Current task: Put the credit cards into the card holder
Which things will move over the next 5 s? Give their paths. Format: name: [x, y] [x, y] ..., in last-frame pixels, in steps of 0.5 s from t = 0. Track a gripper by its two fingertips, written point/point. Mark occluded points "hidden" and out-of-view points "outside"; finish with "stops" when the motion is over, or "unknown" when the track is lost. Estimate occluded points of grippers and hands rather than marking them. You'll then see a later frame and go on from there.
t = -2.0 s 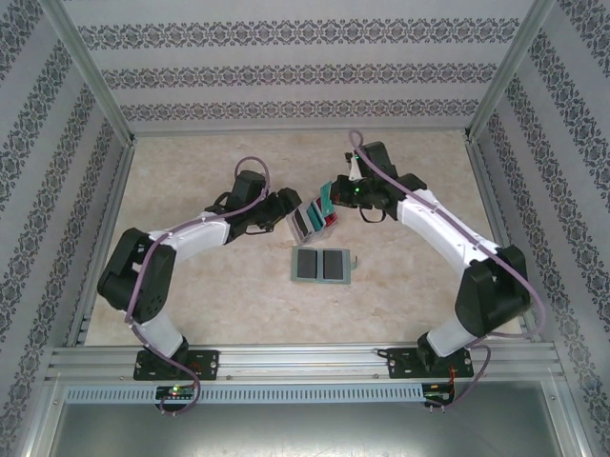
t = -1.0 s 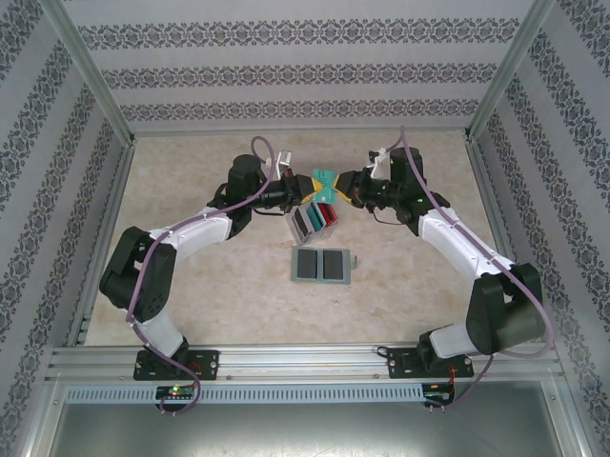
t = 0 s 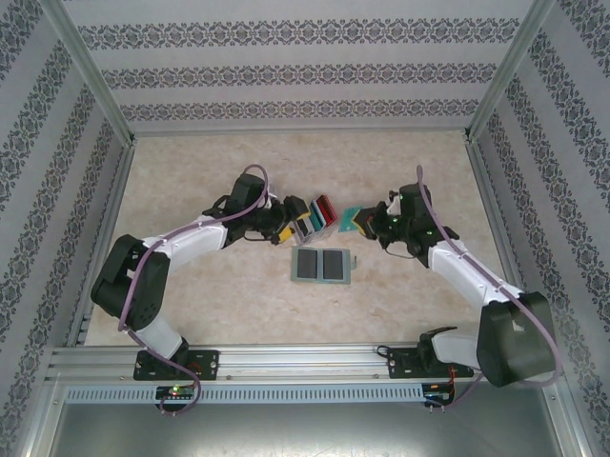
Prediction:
teal credit card: [351, 219] [345, 245] [347, 258] [346, 259] [345, 259] [344, 259] [337, 254] [324, 253] [330, 256] [326, 265] [326, 265]
robot's left gripper: [295, 230]/[310, 214] [280, 256]/[299, 245] [284, 263]/[300, 255] [286, 265]/[297, 260] [287, 265]/[295, 262] [287, 265]/[295, 262] [289, 265]/[295, 263] [293, 271]/[300, 269] stops
robot's right gripper: [352, 221]/[352, 221] [348, 246]/[348, 246] [350, 258]/[350, 258] [349, 260]/[349, 260] [348, 260]/[348, 260] [347, 262]/[347, 262] [341, 257]/[342, 257] [327, 254]/[328, 254] [334, 257]/[335, 257] [330, 266]/[330, 266] [331, 265]/[332, 265]

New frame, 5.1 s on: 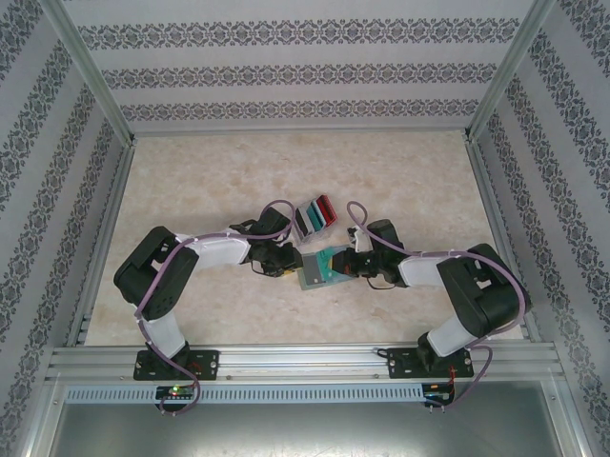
teal credit card: [326, 265] [326, 266] [322, 267] [323, 267] [326, 267] [325, 267] [320, 269] [316, 271] stops
robot's left gripper: [294, 270]/[301, 268] [294, 270]/[300, 268] [294, 270]/[300, 268] [294, 270]/[300, 268] [294, 270]/[300, 268] [294, 271]/[300, 268] [295, 270]/[300, 268] [295, 270]/[300, 268] [294, 270]/[300, 268] [288, 263]/[297, 260] [286, 223]/[296, 217]
robot's right gripper: [330, 266]/[330, 266] [328, 266]/[328, 266] [325, 268]/[326, 268] [316, 267]/[321, 269] [326, 263]/[337, 265] [326, 266]/[334, 267] [322, 263]/[335, 264] [322, 267]/[329, 267] [311, 272]/[321, 272] [325, 230]/[342, 231] [328, 208]/[346, 206]

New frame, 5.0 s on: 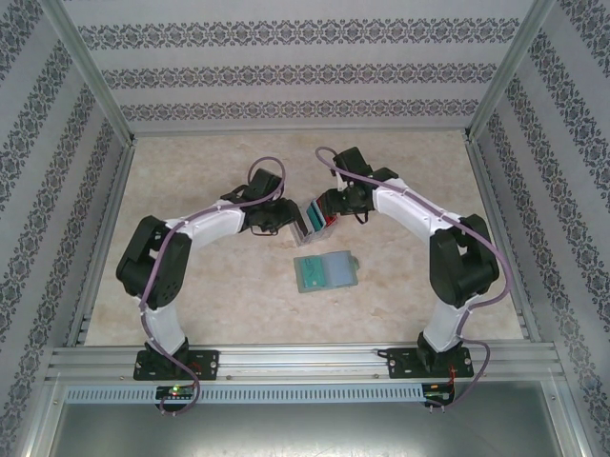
robot's right gripper: [328, 208]/[346, 207] [324, 205]/[343, 202] [324, 209]/[343, 205] [327, 208]/[344, 203] [331, 203]/[342, 200] [327, 206]/[339, 202] [326, 210]/[339, 206] [330, 204]/[340, 201] [331, 204]/[335, 202] [332, 200]/[334, 200] [332, 196]/[332, 196]

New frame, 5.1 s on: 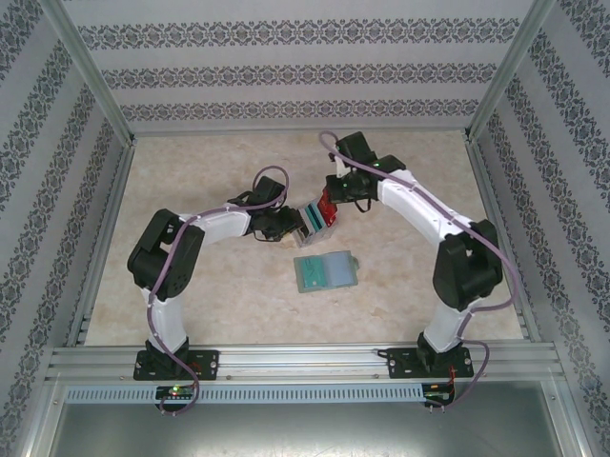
red credit card: [327, 207] [333, 214] [325, 220] [321, 226] [317, 232] [315, 264] [315, 268] [321, 266] [322, 262] [328, 262] [330, 263]
robot's left gripper: [291, 231]/[300, 226] [287, 221]/[300, 213] [306, 226]/[316, 217] [316, 223]/[320, 218] [312, 226]/[313, 226] [309, 257]/[310, 257] [310, 263]/[310, 263] [317, 261]/[317, 261] [315, 257]/[315, 256] [322, 259]/[323, 259] [324, 259]/[324, 259]
robot's right gripper: [333, 194]/[333, 194] [342, 211]/[342, 211] [334, 218]/[334, 218] [329, 219]/[329, 219] [333, 227]/[340, 234] [342, 258]/[365, 260] [347, 265]/[363, 265] [355, 263]/[359, 263] stops

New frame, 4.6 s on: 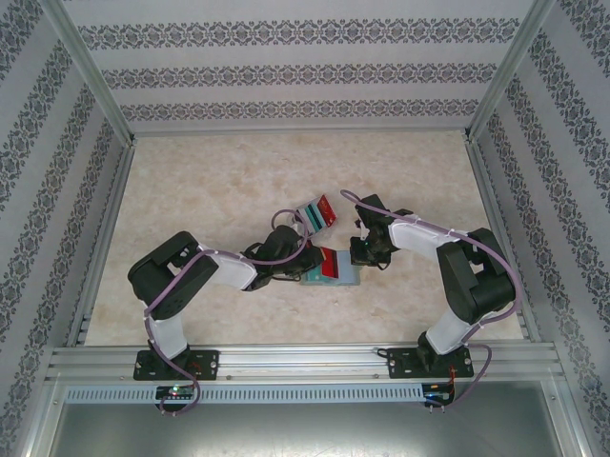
red credit card: [329, 263] [331, 263] [335, 265] stops
robot's left gripper: [324, 258]/[324, 258] [326, 259]/[326, 259] [328, 260]/[328, 260] [335, 261]/[336, 261] [337, 261]/[339, 260] [329, 267]/[333, 265] [333, 267]/[334, 266] [325, 265]/[334, 262] [285, 237]/[297, 230] [259, 241]/[273, 230] [256, 244]/[270, 233]
robot's right gripper: [356, 263]/[359, 263] [356, 263]/[359, 263] [356, 263]/[359, 263] [355, 263]/[358, 263] [355, 263]/[358, 263] [354, 262]/[357, 263] [355, 262]/[358, 262] [354, 252]/[366, 255] [332, 214]/[343, 214] [299, 215]/[312, 211] [302, 224]/[313, 219]

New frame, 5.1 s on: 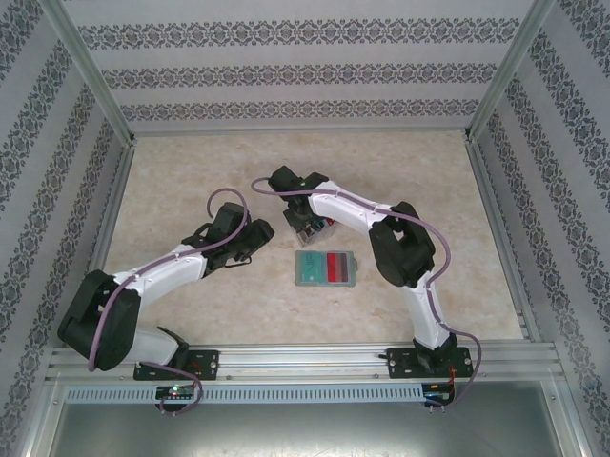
black credit card: [303, 224] [305, 223] [311, 220] [312, 218] [316, 214] [318, 208] [323, 209] [332, 231] [348, 256] [355, 264] [350, 259]
clear box of cards: [313, 220] [315, 219] [322, 217] stops
robot's left gripper: [255, 244]/[269, 233] [254, 244]/[268, 233] [254, 244]/[268, 233] [256, 245]/[270, 234] [283, 223]/[296, 211] [311, 210]/[314, 207] [314, 209]/[315, 209] [309, 216]/[316, 210] [293, 253]/[306, 246] [293, 265]/[303, 262] [293, 268]/[302, 265]
robot's right gripper: [303, 223]/[314, 217] [307, 218]/[315, 214] [311, 216]/[315, 214] [313, 214]/[313, 214] [331, 208]/[331, 208] [326, 207]/[326, 207] [329, 209]/[330, 211] [337, 219]/[337, 219] [354, 262]/[354, 262] [358, 263]/[358, 263] [351, 260]/[351, 260]

